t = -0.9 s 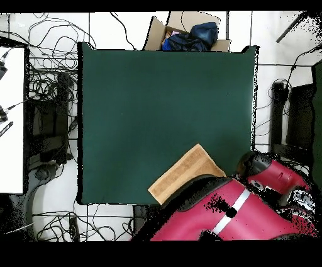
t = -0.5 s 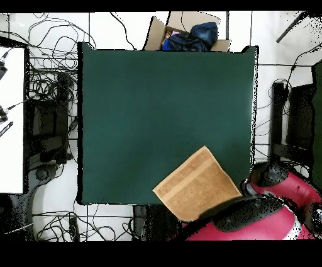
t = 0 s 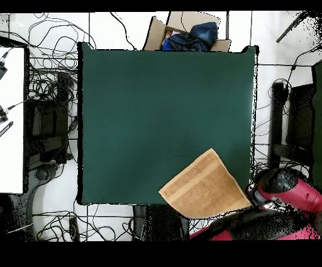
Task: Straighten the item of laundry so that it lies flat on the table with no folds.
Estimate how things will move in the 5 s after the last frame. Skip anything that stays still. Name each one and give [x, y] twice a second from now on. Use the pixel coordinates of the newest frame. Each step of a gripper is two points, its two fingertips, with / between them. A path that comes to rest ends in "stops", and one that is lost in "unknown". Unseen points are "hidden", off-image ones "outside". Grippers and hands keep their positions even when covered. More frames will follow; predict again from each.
gripper: [250, 202]/[250, 202] [248, 198]/[248, 198] [245, 194]/[249, 198] [244, 193]/[251, 200] [244, 193]/[251, 200] [247, 194]/[254, 202] [244, 187]/[250, 195] [240, 184]/[246, 189] [232, 183]/[239, 186] [235, 178]/[244, 178] [232, 174]/[242, 169]

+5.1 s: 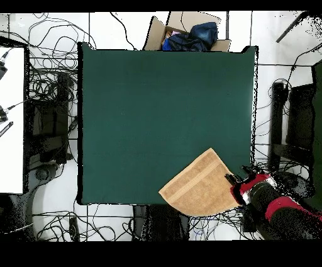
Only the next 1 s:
gripper: [232, 175]/[242, 168] [222, 169]/[229, 161] [214, 161]/[220, 153]

